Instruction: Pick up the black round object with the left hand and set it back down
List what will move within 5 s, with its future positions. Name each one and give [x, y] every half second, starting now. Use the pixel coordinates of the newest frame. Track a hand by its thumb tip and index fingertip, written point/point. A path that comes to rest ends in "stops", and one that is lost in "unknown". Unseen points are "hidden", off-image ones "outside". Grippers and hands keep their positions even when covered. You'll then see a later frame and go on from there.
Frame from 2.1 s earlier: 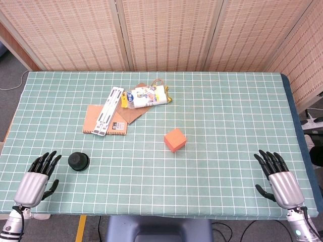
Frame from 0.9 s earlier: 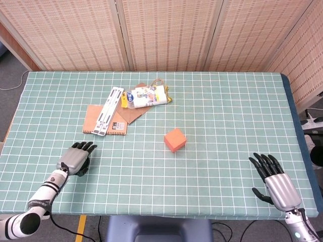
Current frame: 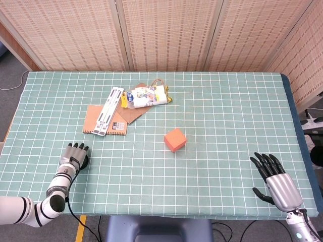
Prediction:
black dice cup cover: [78, 161] [78, 161] [78, 160] [86, 154] [99, 146] [94, 126] [86, 125] [80, 139] [67, 148] [65, 155] [65, 156]
black round base with dice: [80, 162] [80, 162] [80, 160] [88, 154] [102, 147] [100, 126] [92, 124] [84, 140] [69, 148] [67, 155] [67, 156]
left robot hand: [83, 167]/[88, 147] [81, 167]/[87, 148] [79, 166]/[86, 149] [87, 163]/[93, 144] [101, 157]/[105, 136] [95, 136]/[93, 115] [85, 133]/[85, 114] [80, 149]/[86, 128] [66, 156]/[74, 137] [65, 161]/[73, 142] [64, 162]/[72, 143]

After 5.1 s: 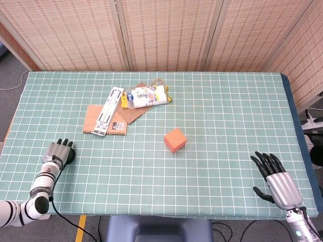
black dice cup cover: [65, 155] [65, 155] [64, 155] [65, 154] [65, 155] [64, 154] [64, 153] [67, 154] [66, 151] [56, 147] [49, 149]
left robot hand: [64, 162]/[72, 143] [64, 163]/[70, 142] [63, 163]/[69, 143] [64, 163]/[69, 143] [64, 163]/[70, 143] [63, 163]/[69, 142] [63, 163]/[69, 142] [65, 164]/[73, 140] [65, 160]/[73, 135] [56, 156]/[62, 131] [49, 158]/[54, 132]

